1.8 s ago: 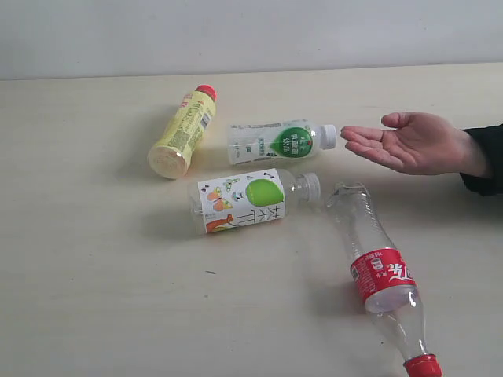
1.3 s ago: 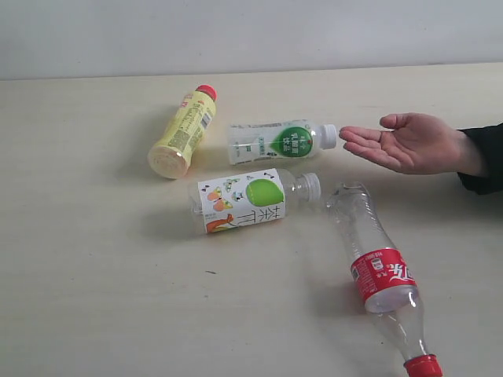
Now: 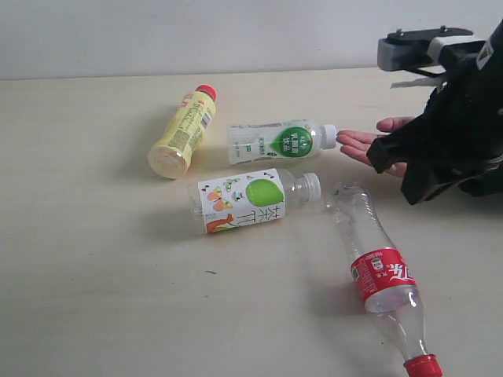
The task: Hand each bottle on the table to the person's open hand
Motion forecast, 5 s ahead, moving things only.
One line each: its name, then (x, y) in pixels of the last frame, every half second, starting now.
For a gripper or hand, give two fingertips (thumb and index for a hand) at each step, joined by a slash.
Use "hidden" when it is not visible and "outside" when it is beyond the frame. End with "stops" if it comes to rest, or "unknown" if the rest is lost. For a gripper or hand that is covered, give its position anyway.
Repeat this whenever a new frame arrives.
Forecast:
clear cola bottle with red label: (382, 276) (382, 276) (382, 276) (385, 278) (393, 282) (400, 287) (406, 270) (408, 224) (409, 177) (409, 156) (407, 152)
robot's right gripper: (407, 198)/(418, 195) (344, 243)/(396, 230) (337, 246)/(386, 235) (337, 244)/(384, 234) (337, 244)/(384, 234) (345, 253)/(377, 246) (361, 251)/(395, 243) (373, 96)/(409, 87) (358, 148)/(388, 141) (368, 136)/(397, 127) (359, 135)/(402, 122)

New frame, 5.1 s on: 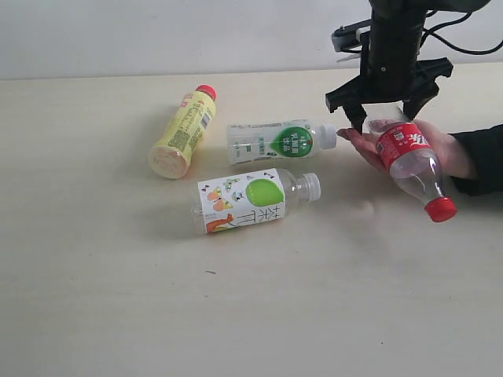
clear cola bottle with red label: (406, 152) (406, 149) (406, 148) (423, 142) (489, 122) hidden hidden hidden hidden hidden hidden
person's hand: (370, 125)/(337, 132) (370, 125)/(338, 132) (370, 126)/(338, 133) (390, 124)/(361, 131) (472, 116)/(446, 122) outside outside (403, 100)/(371, 115) (361, 123)/(331, 127) (356, 127)/(327, 133) (355, 128)/(326, 134)
robot's right gripper: (356, 135)/(405, 121) (356, 120)/(410, 105) (376, 78)/(437, 60) (333, 41)/(394, 36) (280, 44)/(340, 32) (246, 60)/(304, 40) (252, 67)/(299, 34) (263, 87)/(270, 31) (268, 148)/(263, 100) (256, 150)/(253, 103) (256, 164)/(254, 118)

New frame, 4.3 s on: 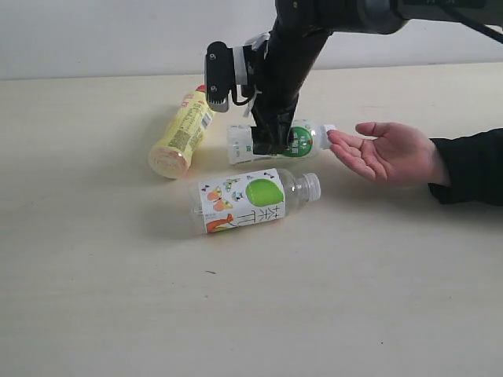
white bottle with green label: (280, 141) (280, 141) (280, 142) (280, 142) (280, 143) (280, 140) (280, 123) (281, 105) (331, 107) (374, 111) (390, 126)
robot's right gripper: (259, 152)/(256, 105) (256, 157)/(254, 110) (255, 166)/(254, 120) (255, 170)/(254, 126) (255, 164)/(255, 131) (255, 164)/(254, 130) (253, 141)/(253, 105) (251, 122)/(256, 86) (249, 86)/(276, 58) (332, 102)/(373, 78) (350, 108)/(395, 99)

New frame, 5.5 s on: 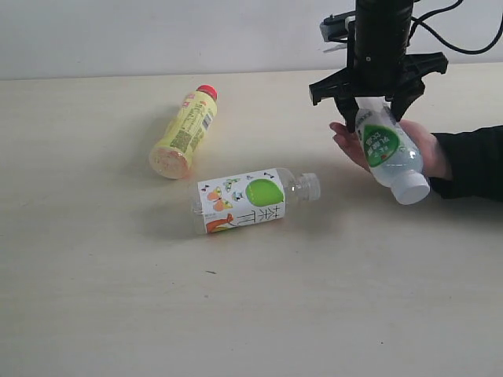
white bottle with green label: (386, 148) (386, 149) (384, 165) (384, 185) (385, 192) (386, 192) (389, 194) (417, 188) hidden hidden hidden
person's hand: (364, 122)/(330, 126) (364, 122)/(331, 126) (361, 128)/(329, 131) (357, 133)/(327, 136) (355, 134)/(327, 137) (355, 134)/(326, 138) (358, 131)/(326, 138) (372, 115)/(341, 126) outside outside outside
robot's right gripper: (350, 131)/(393, 121) (350, 130)/(393, 121) (343, 132)/(400, 118) (343, 123)/(402, 107) (343, 123)/(402, 107) (340, 126)/(399, 109) (346, 107)/(407, 90) (385, 85)/(458, 63) (326, 154)/(390, 138) (316, 186)/(356, 124) (296, 159)/(317, 97)

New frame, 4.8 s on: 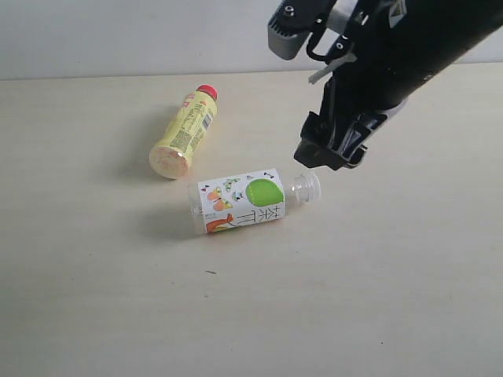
clear bottle with butterfly label: (251, 200) (251, 200) (251, 200) (251, 200) (251, 200) (251, 200) (251, 200) (251, 200) (251, 195) (277, 150) (343, 48)
person's hand: outside outside outside (463, 28)/(414, 59) (422, 53)/(376, 81) (381, 77)/(338, 103) (340, 102)/(300, 126) (337, 105)/(298, 128) (336, 106)/(295, 128) (335, 105)/(293, 127) (333, 101)/(289, 123)
robot's right gripper: (302, 162)/(334, 102) (293, 166)/(300, 102) (284, 182)/(278, 119) (281, 184)/(273, 122) (270, 188)/(262, 125) (267, 212)/(256, 153) (260, 226)/(249, 166) (253, 234)/(245, 175) (249, 224)/(245, 183) (240, 176)/(245, 131) (303, 42)/(354, 23)

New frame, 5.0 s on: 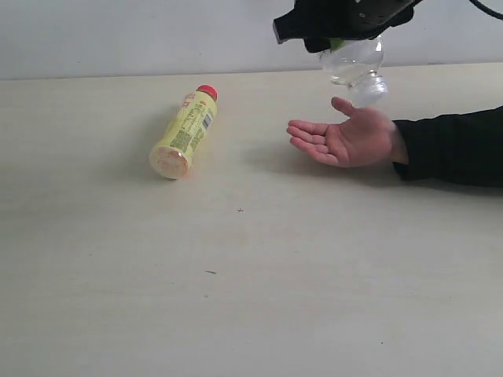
clear bottle with butterfly label: (347, 41) (344, 87) (340, 113) (338, 115) (339, 115) (343, 117) (406, 126) hidden hidden hidden hidden
person's hand: (332, 101)/(289, 123) (333, 99)/(292, 115) (336, 98)/(295, 113) (339, 98)/(299, 116) (339, 97)/(299, 114) (342, 98)/(301, 114) (401, 101)/(355, 126) outside outside outside outside
robot's right gripper: (307, 39)/(360, 22) (333, 87)/(382, 84) (314, 124)/(358, 117) (318, 119)/(360, 109) (310, 120)/(369, 106) (317, 77)/(386, 55) (340, 79)/(406, 59) (403, 103)/(404, 103) (501, 151)/(501, 150) outside outside

